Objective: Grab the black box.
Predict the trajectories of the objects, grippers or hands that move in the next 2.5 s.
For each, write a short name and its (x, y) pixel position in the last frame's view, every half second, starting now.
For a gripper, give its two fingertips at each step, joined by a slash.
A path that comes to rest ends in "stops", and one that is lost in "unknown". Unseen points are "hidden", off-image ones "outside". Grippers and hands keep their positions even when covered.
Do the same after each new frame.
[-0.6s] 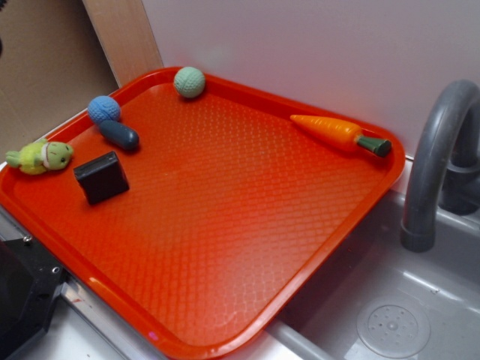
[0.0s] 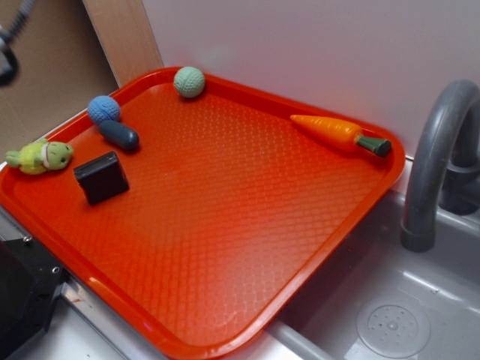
black box: (101, 178) (101, 178) (101, 178) (101, 178) (99, 172) (97, 165)
robot's right gripper: outside/(12, 71) (54, 82)/(69, 113) (74, 115)/(88, 143) (73, 144)/(84, 173) (91, 164)/(102, 194) (91, 170)/(100, 190)

